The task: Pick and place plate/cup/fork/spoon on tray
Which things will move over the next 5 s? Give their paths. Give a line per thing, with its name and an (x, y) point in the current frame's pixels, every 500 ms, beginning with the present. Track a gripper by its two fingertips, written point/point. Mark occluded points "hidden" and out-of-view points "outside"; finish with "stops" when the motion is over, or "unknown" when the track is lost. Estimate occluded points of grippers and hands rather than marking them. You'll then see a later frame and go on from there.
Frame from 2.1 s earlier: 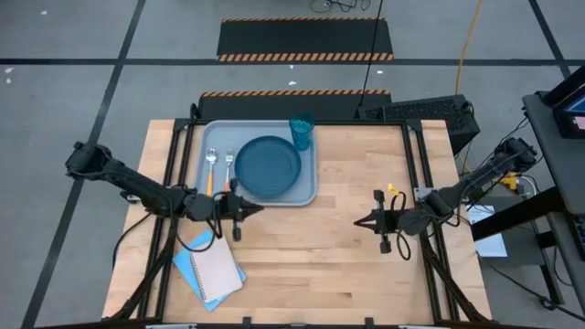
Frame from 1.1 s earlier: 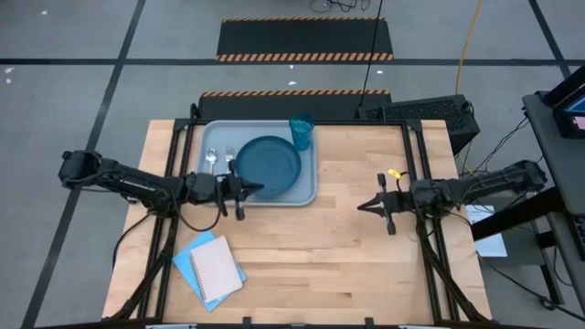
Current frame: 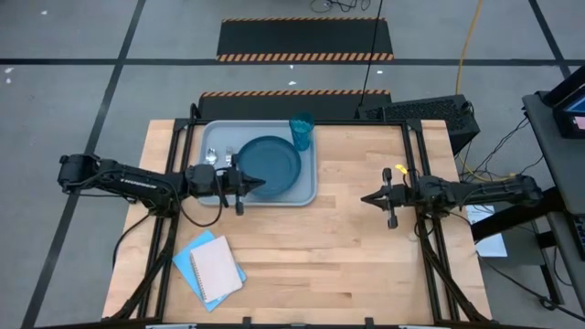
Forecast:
robot's left gripper: (266, 182)/(266, 182) (266, 182)/(266, 182) (266, 180)/(266, 180) (266, 180)/(266, 180) (255, 181)/(255, 181) (252, 192)/(252, 192) (247, 195)/(247, 195) (245, 196)/(245, 196) (241, 197)/(241, 197) (234, 195)/(234, 195) (228, 195)/(228, 195)

